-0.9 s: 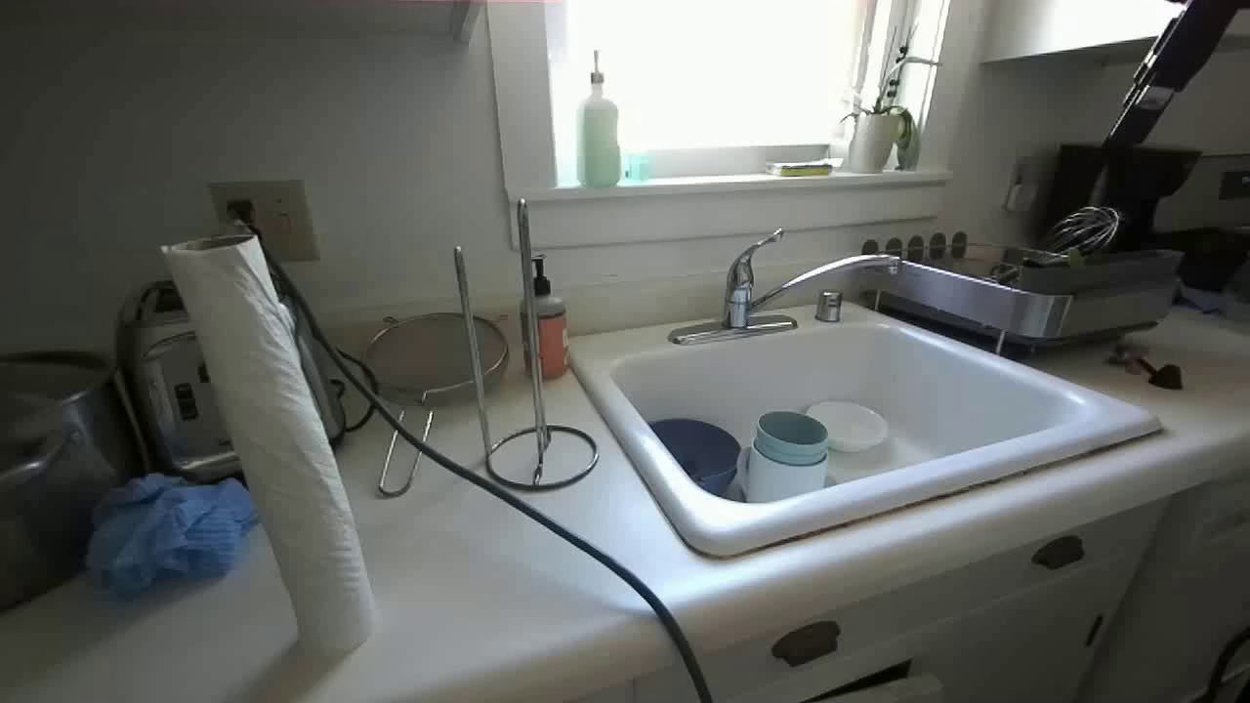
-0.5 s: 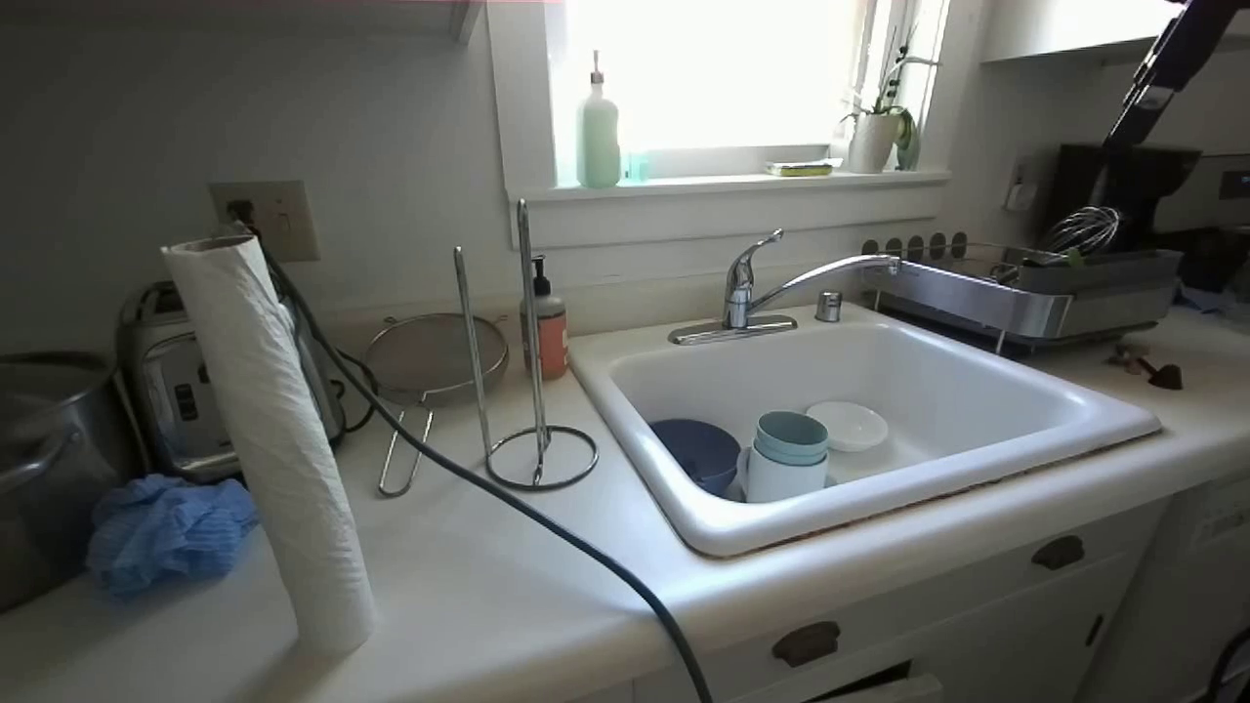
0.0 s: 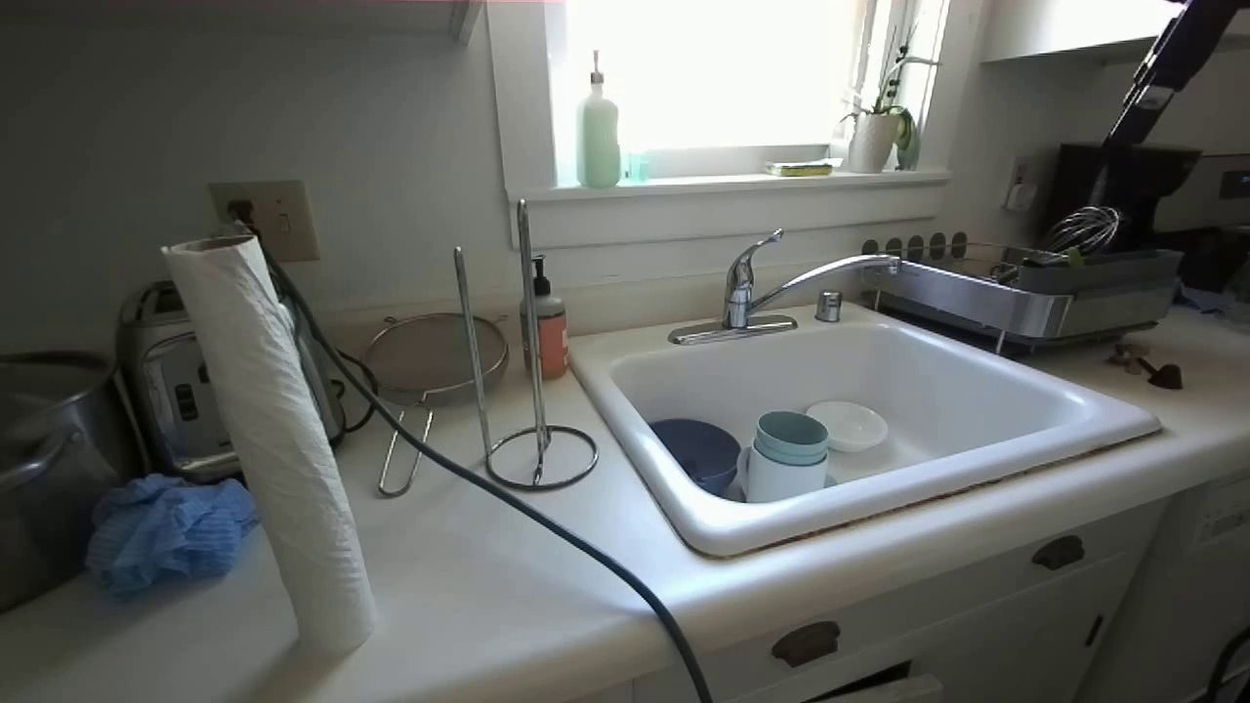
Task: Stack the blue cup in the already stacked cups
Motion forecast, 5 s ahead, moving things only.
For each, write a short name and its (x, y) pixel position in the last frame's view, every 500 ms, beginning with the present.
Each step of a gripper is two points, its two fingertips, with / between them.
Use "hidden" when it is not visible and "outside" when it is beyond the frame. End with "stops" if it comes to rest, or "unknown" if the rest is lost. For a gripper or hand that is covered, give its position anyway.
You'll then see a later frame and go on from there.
gripper: (1115, 153)/(1124, 144) (1029, 194)/(1026, 190) (925, 265)/(896, 270) (889, 317)/(843, 325) (872, 335)/(824, 344) (869, 337)/(820, 346) (838, 365)/(788, 375) (814, 396)/(766, 409) (803, 425)/(756, 441) (805, 434)/(758, 451) (802, 445)/(762, 462)

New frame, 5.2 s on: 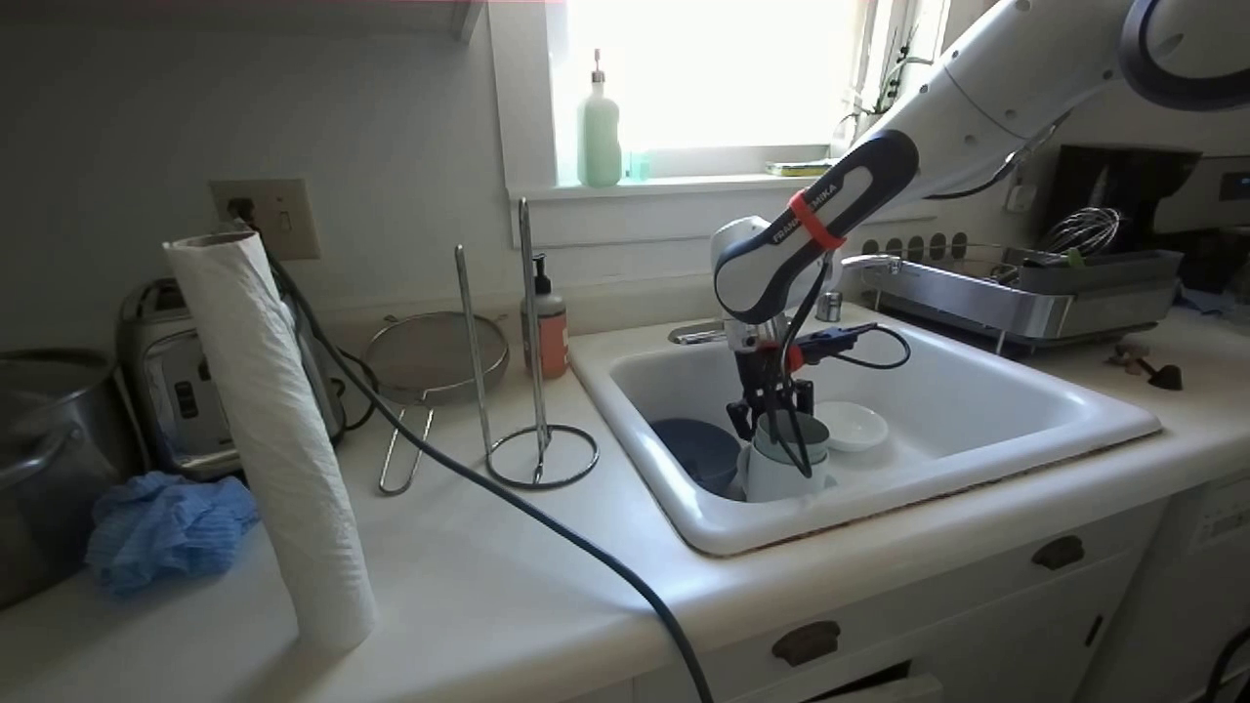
light blue plastic cup: (779, 463) (785, 461) (792, 437) (800, 412) (770, 343) (769, 336) (774, 338) (801, 354) (804, 365) (796, 397) (791, 443)
gripper: (799, 451)/(769, 464) (804, 446)/(797, 450) (824, 439)/(821, 441) (821, 390)/(817, 392) (794, 322)/(790, 324) (774, 294)/(770, 295) (796, 315)/(792, 315) (825, 332)/(821, 332) (829, 343)/(825, 343) (822, 374)/(818, 374) (827, 377)/(800, 380)

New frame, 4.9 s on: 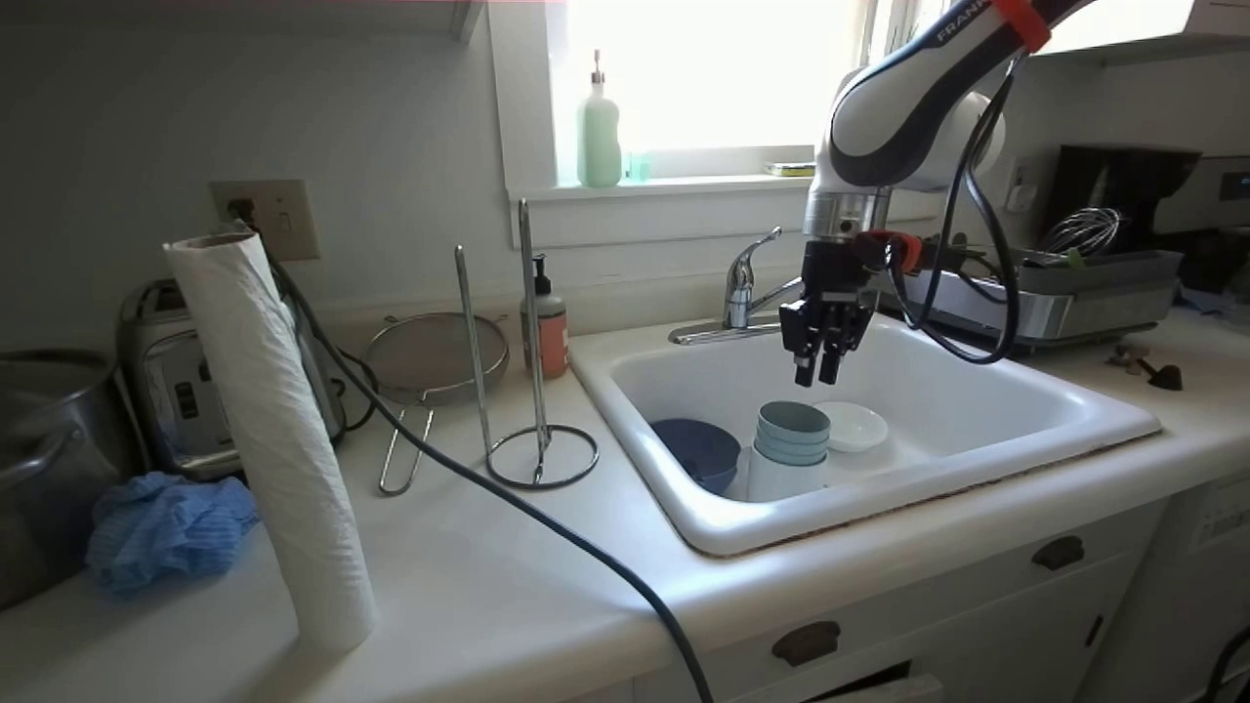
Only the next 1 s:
gripper: (826, 385)/(806, 388) (841, 338)/(797, 340) (855, 262)/(815, 274)

